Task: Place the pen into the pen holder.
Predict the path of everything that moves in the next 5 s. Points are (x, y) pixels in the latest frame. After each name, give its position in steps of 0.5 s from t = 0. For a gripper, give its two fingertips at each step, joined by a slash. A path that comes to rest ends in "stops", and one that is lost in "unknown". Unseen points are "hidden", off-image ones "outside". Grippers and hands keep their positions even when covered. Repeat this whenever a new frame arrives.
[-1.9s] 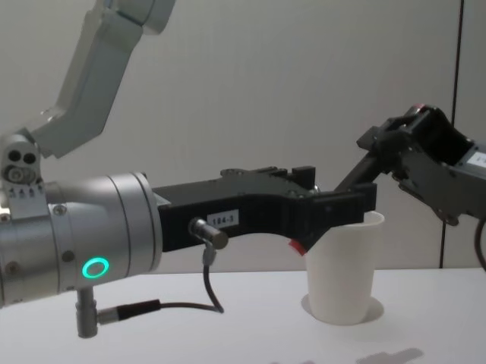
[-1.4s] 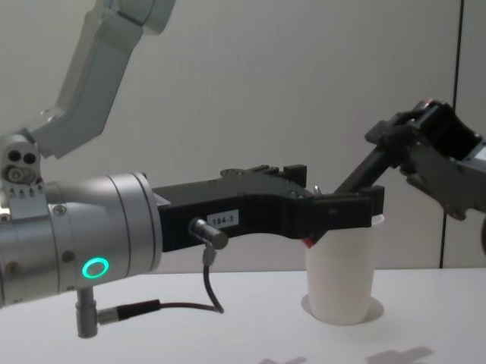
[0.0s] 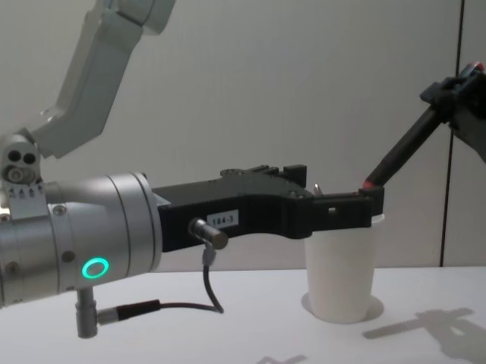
black marker pen with red ends: (422, 127) (411, 125) (395, 129) (378, 136) (364, 147) (354, 165) (342, 204) (329, 243) stops
left gripper: (377, 200)/(300, 177) (377, 200)/(300, 177) (377, 200)/(300, 177) (377, 200)/(300, 177) (377, 200)/(300, 177) (377, 200)/(300, 177) (377, 200)/(300, 177) (377, 200)/(300, 177) (374, 200)/(297, 177) (371, 200)/(294, 177) (339, 199)/(264, 176)
right gripper: (428, 94)/(445, 99) (415, 93)/(431, 95) (395, 99)/(411, 100) (374, 107)/(390, 108) (354, 120)/(371, 122) (342, 133)/(363, 135) (331, 140)/(368, 141) (319, 147)/(373, 147) (328, 146)/(385, 147) (338, 144)/(398, 146) (363, 159)/(427, 159)

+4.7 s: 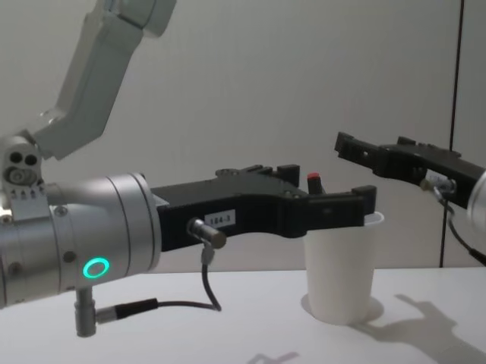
left gripper: (370, 199)/(293, 177) (319, 199)/(245, 175) (284, 194)/(211, 170) (249, 189)/(178, 164) (242, 188)/(171, 163) stops
right gripper: (342, 143)/(402, 146) (377, 170)/(443, 168) (397, 184)/(462, 178) (416, 197)/(482, 188) (420, 200)/(484, 190) stops

